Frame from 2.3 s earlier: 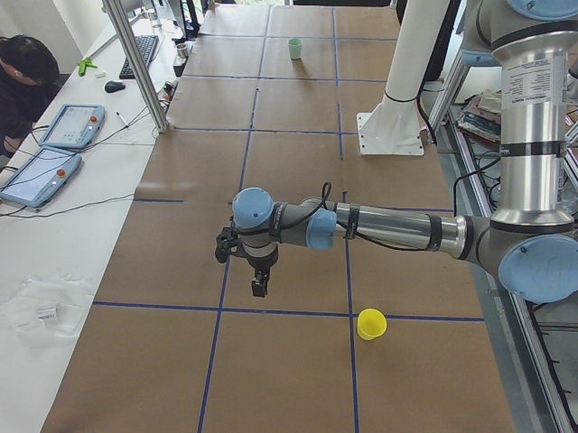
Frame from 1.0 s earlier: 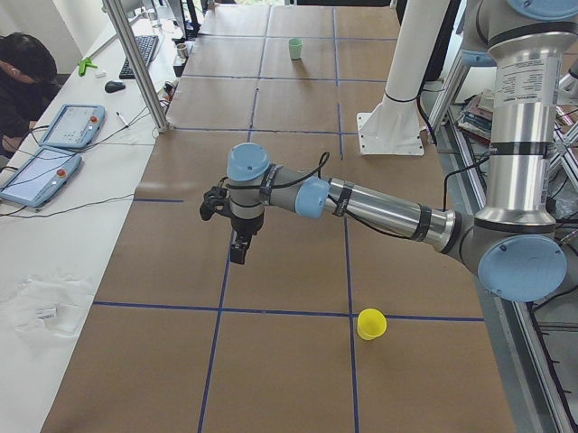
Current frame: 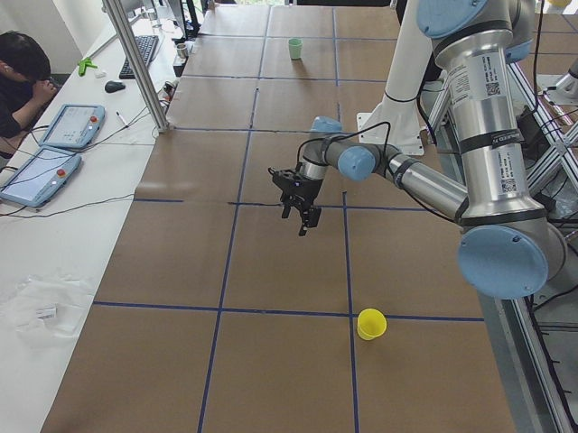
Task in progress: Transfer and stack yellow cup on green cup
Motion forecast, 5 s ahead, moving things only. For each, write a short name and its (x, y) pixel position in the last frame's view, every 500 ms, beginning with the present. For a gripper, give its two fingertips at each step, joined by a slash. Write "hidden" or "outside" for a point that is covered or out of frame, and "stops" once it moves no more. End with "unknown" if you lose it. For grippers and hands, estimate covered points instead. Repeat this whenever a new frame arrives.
yellow cup: (371, 324) (371, 324) (371, 324) (371, 324) (371, 324) (371, 324) (372, 327) (373, 332) (375, 336) (339, 339) (303, 342)
robot's left gripper: (301, 236)/(285, 220) (339, 259)/(313, 248) (371, 273)/(342, 266) (384, 299)/(355, 293) (385, 316)/(356, 310) (385, 326)/(356, 319) (385, 332)/(356, 326) (384, 343)/(356, 337) (382, 353)/(359, 349) (363, 365)/(338, 358) (311, 362)/(288, 353)

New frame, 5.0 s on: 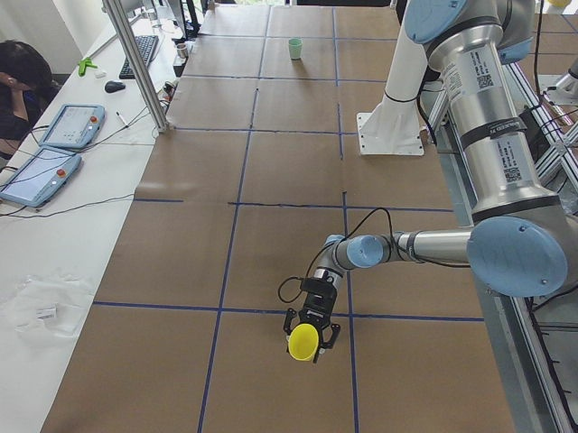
yellow cup: (303, 342) (241, 303) (201, 227) (187, 154) (203, 120) (218, 86) (232, 76) (238, 78) (239, 79) stops
robot's left gripper: (311, 362)/(288, 353) (244, 333)/(229, 318) (194, 248)/(190, 231) (177, 152)/(181, 139) (195, 108)/(200, 97) (210, 89)/(214, 79) (226, 85)/(229, 76) (231, 87)/(234, 78) stops
robot's right gripper: (288, 6)/outside (288, 8)/outside (288, 9)/(287, 2) (288, 9)/(287, 2) (286, 9)/(285, 2) (273, 15)/(273, 8) (259, 23)/(260, 17) (248, 32)/(251, 25) (235, 47)/(241, 38) (238, 63)/(242, 52) (240, 71)/(243, 60)

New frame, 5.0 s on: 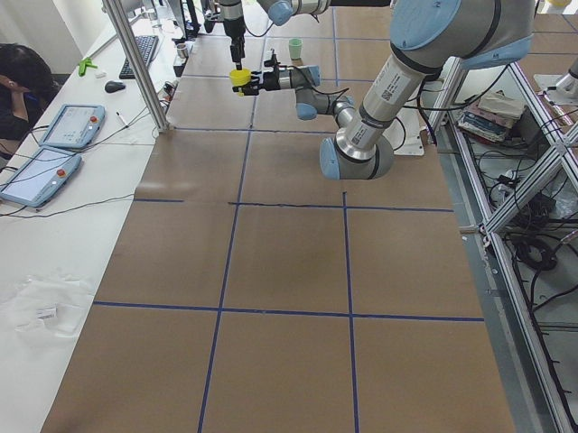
yellow cup: (240, 82) (240, 82) (240, 82) (240, 82) (240, 82) (236, 76) (231, 68) (225, 60) (228, 51) (237, 41) (245, 32)
robot's left gripper: (233, 90)/(235, 81) (233, 90)/(235, 81) (233, 90)/(235, 81) (233, 90)/(235, 81) (233, 90)/(235, 81) (233, 90)/(235, 81) (233, 90)/(236, 81) (234, 95)/(238, 84) (234, 101)/(238, 92) (218, 101)/(225, 92) (196, 129)/(206, 118)
robot's right gripper: (240, 71)/(243, 60) (239, 74)/(240, 66) (239, 74)/(240, 69) (240, 75)/(240, 70) (240, 76)/(241, 71) (240, 75)/(241, 73) (241, 74)/(241, 74) (232, 61)/(232, 60) (216, 32)/(216, 32) (218, 26)/(218, 26) (240, 26)/(240, 26)

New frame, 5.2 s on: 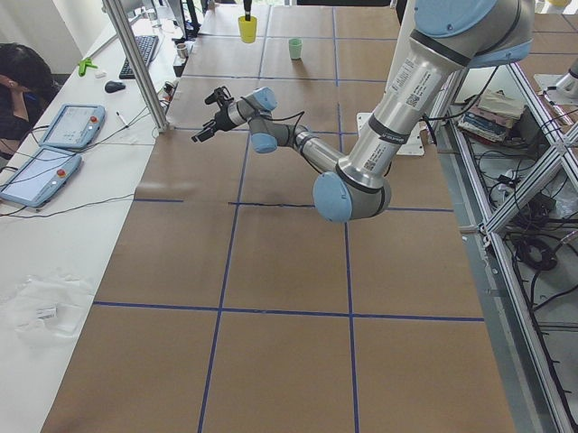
yellow cup: (247, 29) (271, 27) (284, 29) (293, 32) (294, 33) (295, 33) (295, 41) stops
robot's left gripper: (194, 140)/(204, 129) (211, 156)/(221, 143) (235, 155)/(242, 140) (240, 153)/(244, 137) (240, 152)/(245, 135) (241, 152)/(245, 135) (241, 152)/(245, 135) (246, 152)/(251, 135) (249, 182)/(260, 165) (257, 245)/(270, 222) (288, 291)/(295, 261)
robot's right gripper: (249, 23)/(249, 23) (271, 20)/(271, 20) (283, 26)/(283, 26) (291, 28)/(291, 28) (293, 29)/(293, 29) (294, 29)/(294, 29) (294, 29)/(294, 29) (292, 27)/(290, 22) (293, 15)/(290, 8) (302, 6)/outside (304, 6)/outside

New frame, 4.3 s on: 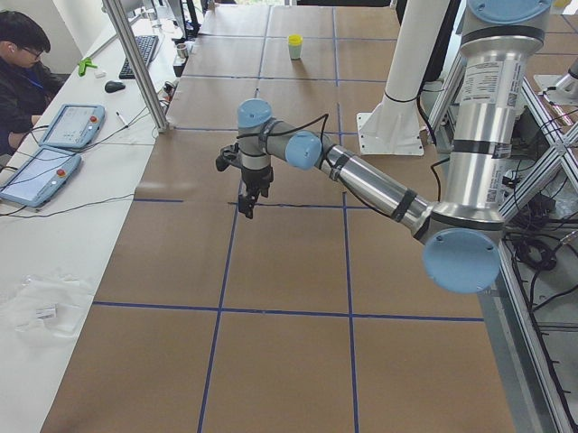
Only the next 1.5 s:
robot's left gripper: (251, 220)/(265, 200) (279, 282)/(288, 253) (299, 306)/(304, 274) (304, 319)/(307, 286)

